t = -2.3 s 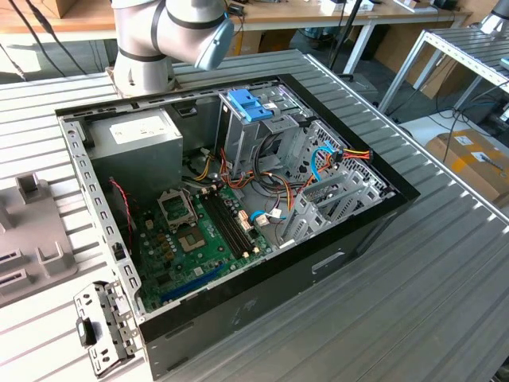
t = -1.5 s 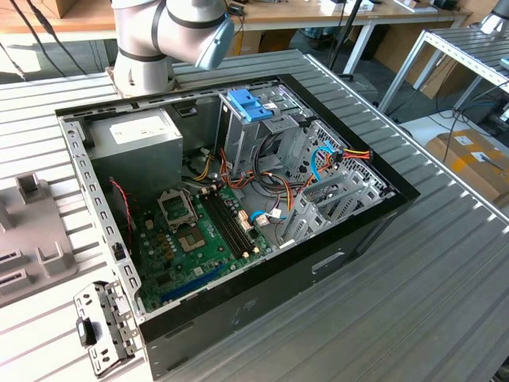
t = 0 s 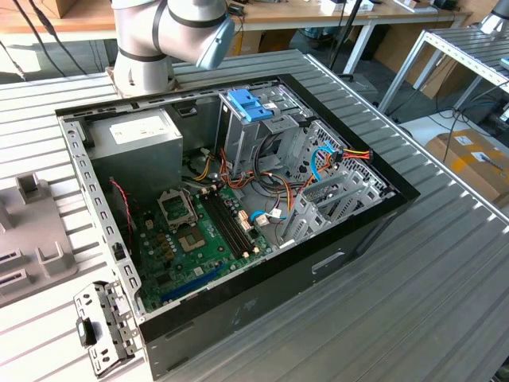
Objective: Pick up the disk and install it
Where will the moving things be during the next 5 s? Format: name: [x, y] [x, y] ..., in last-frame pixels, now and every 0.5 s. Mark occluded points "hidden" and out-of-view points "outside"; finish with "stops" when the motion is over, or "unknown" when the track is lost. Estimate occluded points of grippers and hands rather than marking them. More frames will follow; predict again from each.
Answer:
hard disk in blue caddy: hidden hidden hidden hidden hidden hidden hidden hidden [2, 150] [5, 140] [7, 132]

